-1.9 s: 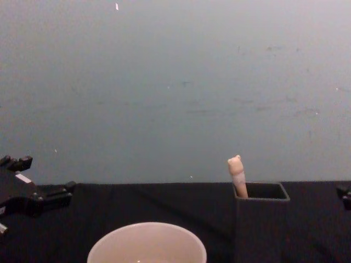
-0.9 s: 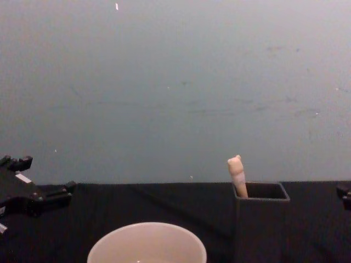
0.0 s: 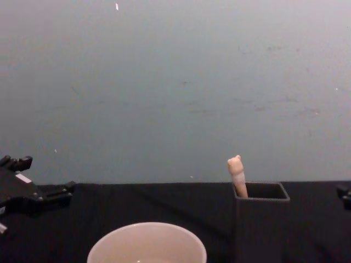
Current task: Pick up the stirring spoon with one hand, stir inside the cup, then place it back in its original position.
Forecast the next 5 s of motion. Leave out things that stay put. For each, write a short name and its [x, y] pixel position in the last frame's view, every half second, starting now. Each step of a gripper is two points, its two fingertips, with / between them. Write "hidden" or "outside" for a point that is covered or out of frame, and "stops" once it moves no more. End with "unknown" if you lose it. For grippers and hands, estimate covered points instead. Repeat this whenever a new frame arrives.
robot's right gripper: [343, 190]/outside [343, 190]/outside [340, 177]/outside [316, 170]/[350, 152] [280, 180]/[309, 159] [244, 184]/[275, 162] [228, 186]/[259, 164] [220, 187]/[252, 166] [219, 183]/[252, 165] [220, 184]/[253, 166] [222, 182]/[250, 167]

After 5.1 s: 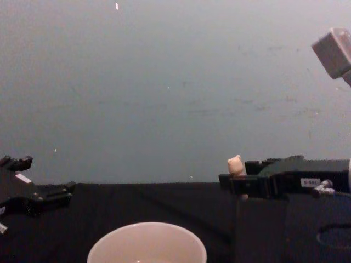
metal spoon with peach bear handle: [247, 214] [250, 212] [251, 206] [255, 185] [260, 147] [253, 119] [217, 117] [183, 150] [169, 169] [156, 188] [146, 205]
robot's right gripper: [223, 181]/[248, 168] [233, 177]/[242, 171] [235, 173]/[241, 170] [243, 146]/[250, 143] [254, 103]/[261, 101] [250, 71]/[258, 69] [208, 68]/[217, 66] [170, 109]/[179, 106] [142, 148]/[151, 143] [137, 158]/[146, 153] [137, 164]/[147, 159]

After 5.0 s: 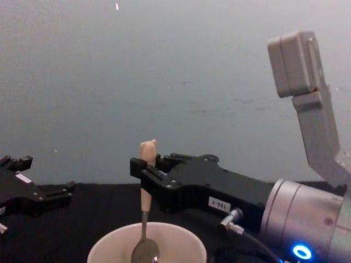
metal spoon with peach bear handle: [146, 205] [149, 211] [157, 214] [162, 221] [147, 229] [140, 223] [148, 207] [148, 215] [140, 226] [134, 224] [150, 212]
robot's right gripper: [137, 164]/[147, 159] [140, 172]/[149, 166] [149, 174]/[158, 169] [158, 178]/[167, 173] [139, 187]/[149, 181] [119, 185]/[129, 179] [138, 168]/[147, 163] [157, 173]/[166, 168] [144, 190]/[153, 184] [121, 184]/[131, 178] [140, 172]/[150, 167]

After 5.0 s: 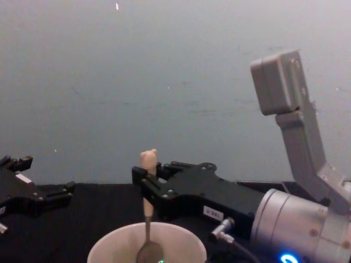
metal spoon with peach bear handle: [149, 211] [162, 221] [150, 229] [129, 237] [142, 218] [154, 214] [171, 168] [207, 125] [246, 108] [266, 130] [265, 168]
robot's right gripper: [139, 172]/[148, 167] [155, 180]/[164, 175] [142, 197]/[152, 190] [117, 197]/[127, 191] [132, 179]/[142, 174] [145, 176]/[155, 171] [160, 125]/[170, 121] [202, 72]/[212, 69] [251, 56]/[260, 54] [263, 88]/[272, 85] [258, 121]/[267, 119]

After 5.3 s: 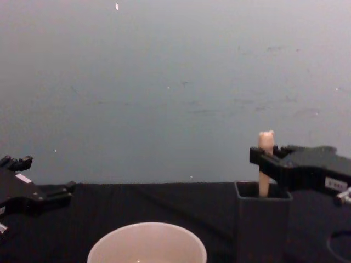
metal spoon with peach bear handle: [264, 193] [258, 201] [252, 208] [247, 214] stops
robot's right gripper: [256, 153]/[264, 150] [255, 172]/[263, 169] [254, 171]/[264, 168] [243, 173]/[272, 163] [238, 176]/[278, 161] [277, 118]/[320, 113] [301, 179]/[344, 171] [298, 193]/[341, 183] stops

